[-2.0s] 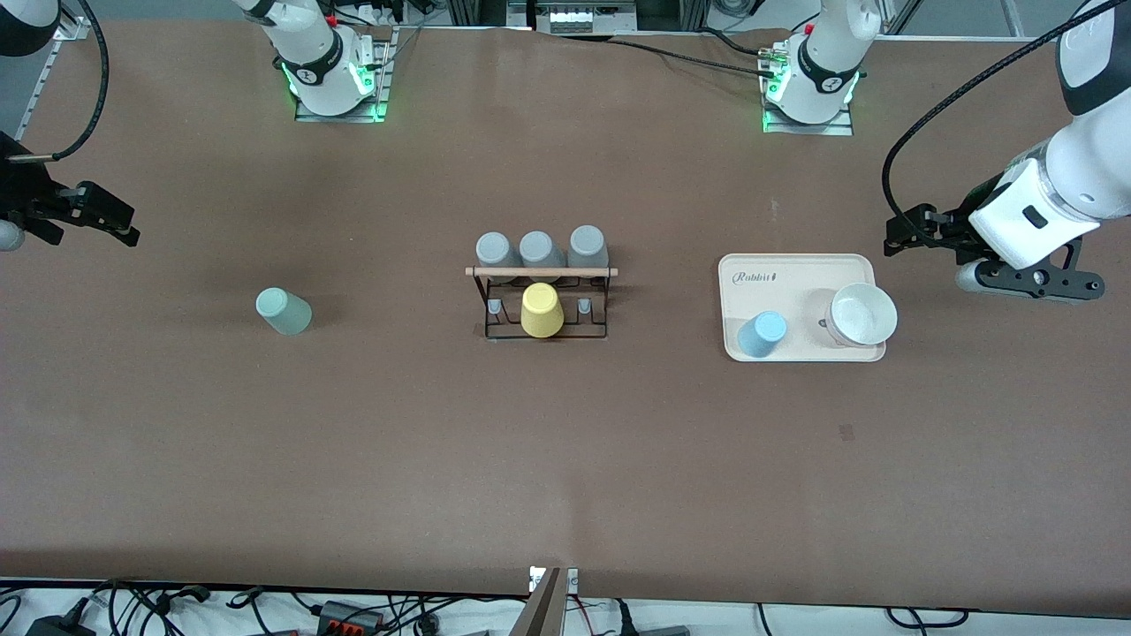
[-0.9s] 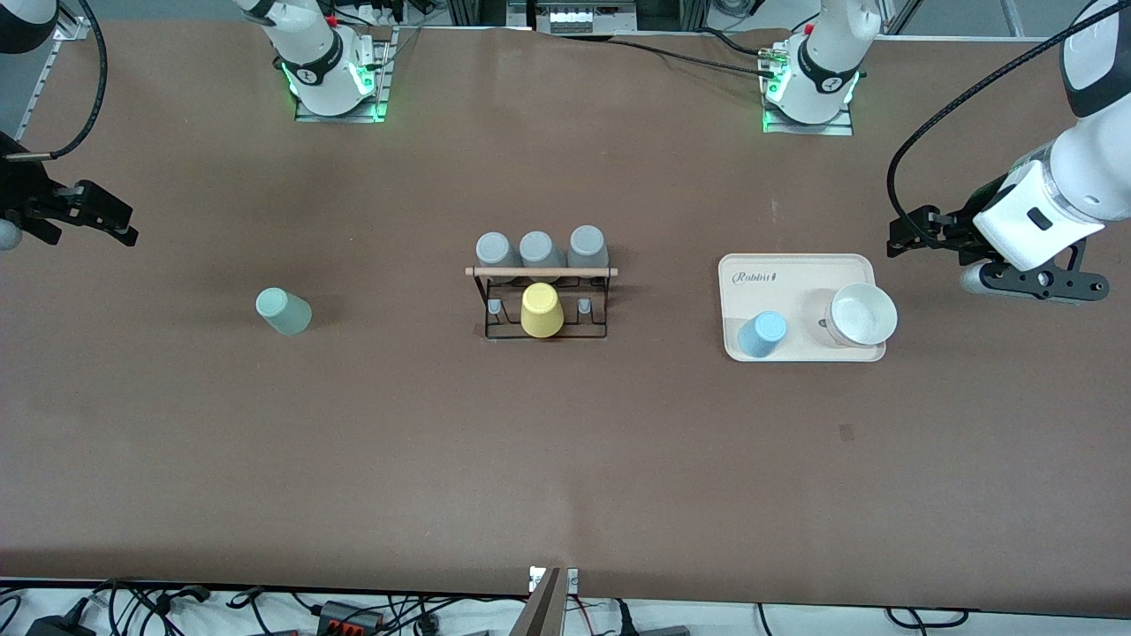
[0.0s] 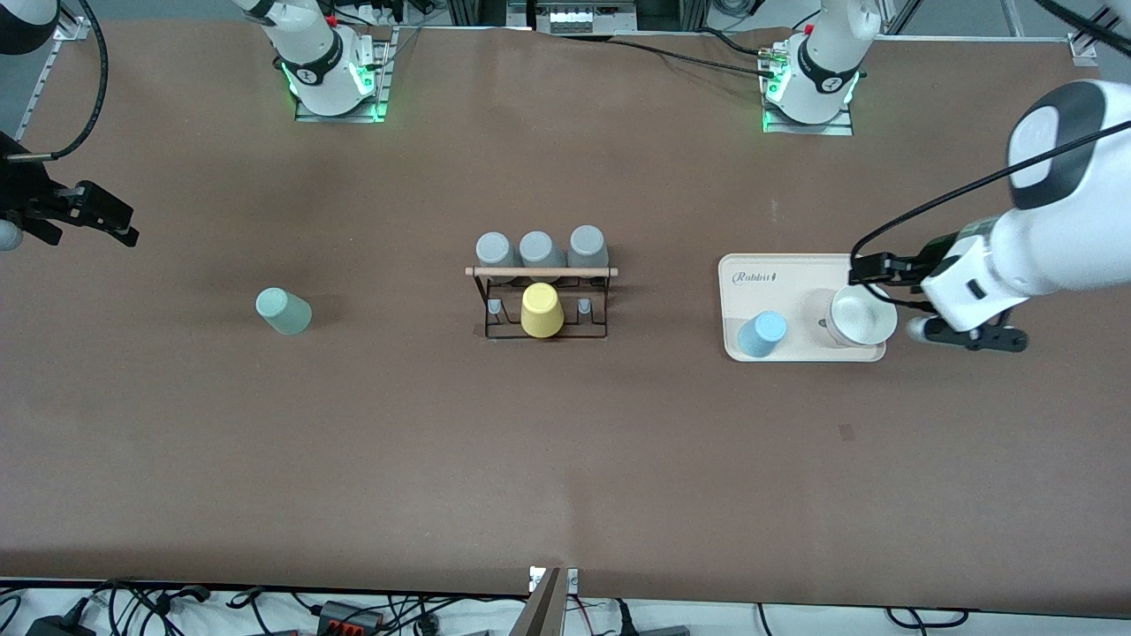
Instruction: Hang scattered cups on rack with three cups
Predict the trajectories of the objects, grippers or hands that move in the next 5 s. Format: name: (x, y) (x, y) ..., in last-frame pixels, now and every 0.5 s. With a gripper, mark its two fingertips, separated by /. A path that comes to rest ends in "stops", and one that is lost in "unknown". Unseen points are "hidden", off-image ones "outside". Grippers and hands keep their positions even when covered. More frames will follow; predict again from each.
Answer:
light blue cup: (762, 334) (762, 334) (762, 334) (762, 334) (762, 334) (753, 328) (718, 306) (666, 308) (634, 309) hidden hidden
robot's left gripper: (850, 278)/(908, 287) (796, 307)/(848, 316) (758, 330)/(805, 338) (751, 324)/(796, 332) (746, 325)/(786, 332) (750, 330)/(781, 336) (715, 285)/(750, 300) (652, 275)/(690, 282) (611, 301)/(648, 303) (586, 304)/(622, 305) (570, 297)/(605, 299)

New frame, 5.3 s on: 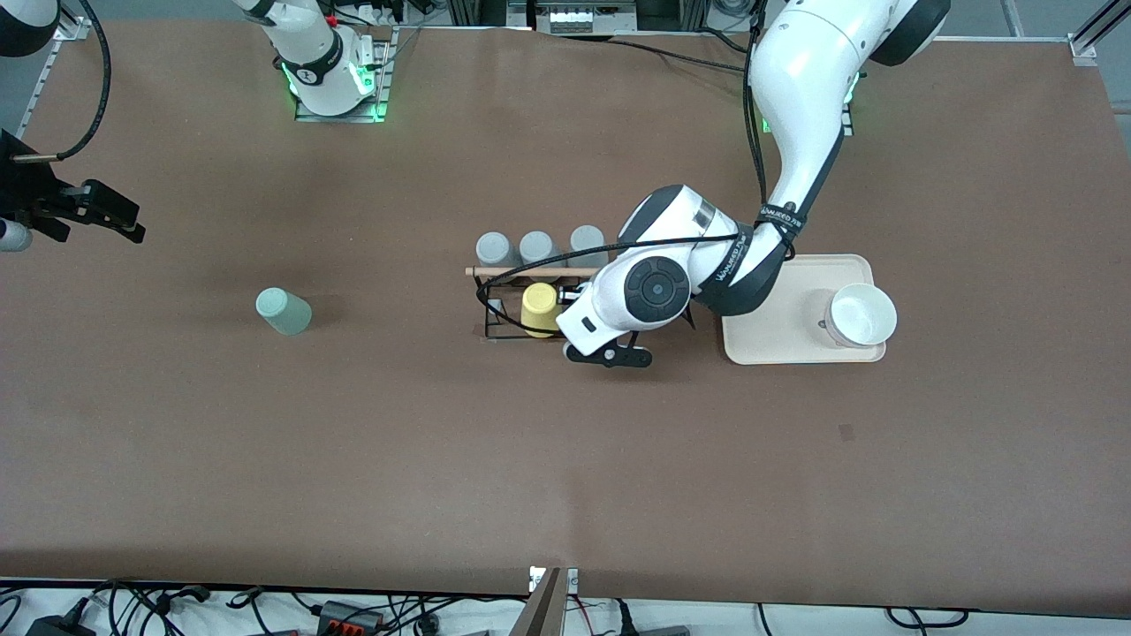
robot's left gripper: (572, 299)/(607, 303) (579, 306)/(632, 311) (702, 306)/(762, 303) (760, 282)/(823, 286) (881, 266)/(948, 273) (879, 252)/(947, 257) (881, 244)/(948, 249) stops
robot's right gripper: (70, 235)/(139, 237) (77, 237)/(145, 238) (84, 240)/(151, 240) (124, 265)/(185, 265) (138, 277)/(197, 278) (176, 289)/(230, 289) (230, 306)/(280, 304) (247, 308)/(294, 306) (245, 305)/(291, 305) (251, 305)/(292, 306) (255, 315)/(288, 314)

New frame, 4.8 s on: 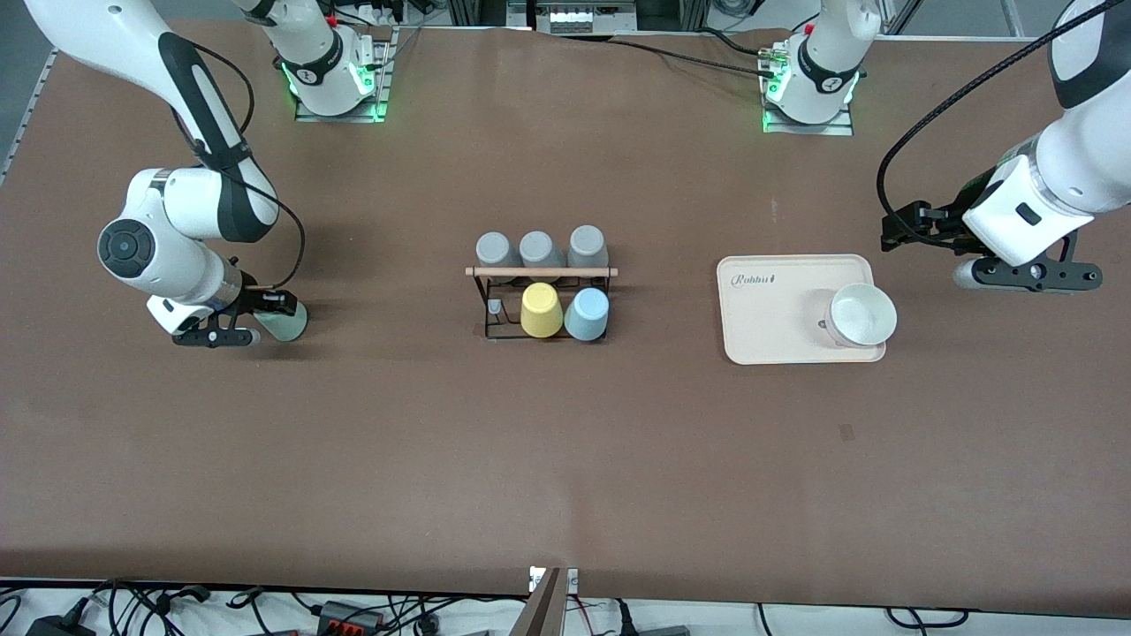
mint green cup: (279, 316) (280, 320) (344, 322) (425, 309) (478, 317) (488, 316) stops
robot's right gripper: (256, 310)/(288, 311) (251, 313)/(288, 311) (316, 314)/(356, 307) (396, 299)/(436, 292) (451, 305)/(490, 303) (467, 303)/(504, 302) (473, 300)/(510, 300) (471, 300)/(506, 301) (471, 301)/(506, 304) (453, 307)/(506, 316) (328, 331)/(384, 348)

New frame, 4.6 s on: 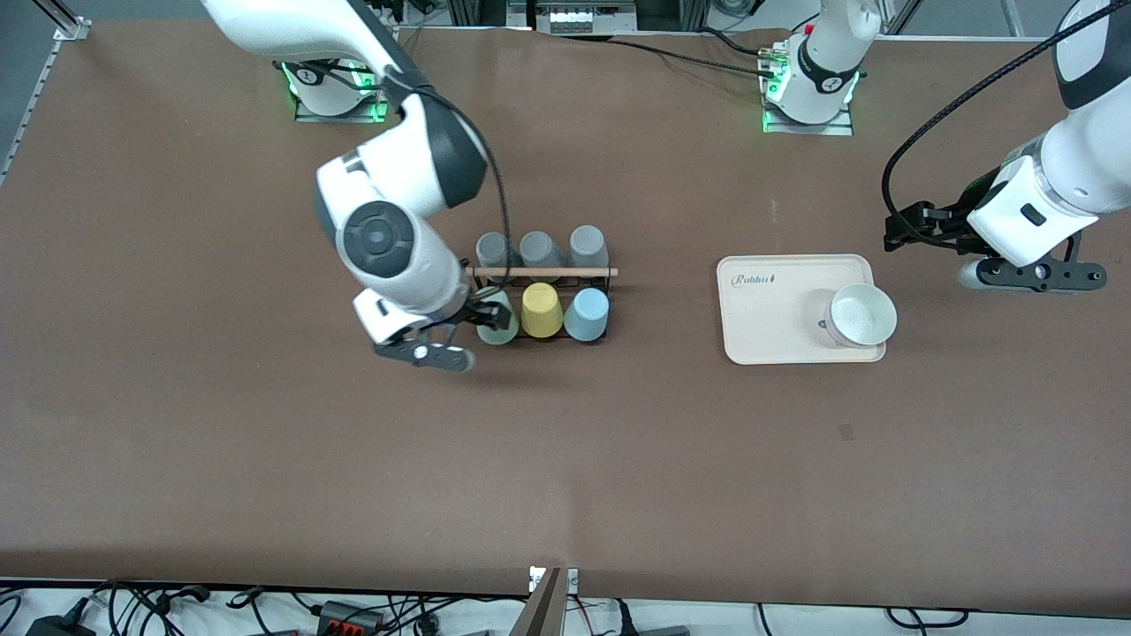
robot's right gripper: (438, 313)/(492, 324) (292, 329)/(349, 346) (100, 294)/(163, 306) (46, 294)/(115, 305) (62, 259)/(131, 264) (65, 242)/(134, 245) stops

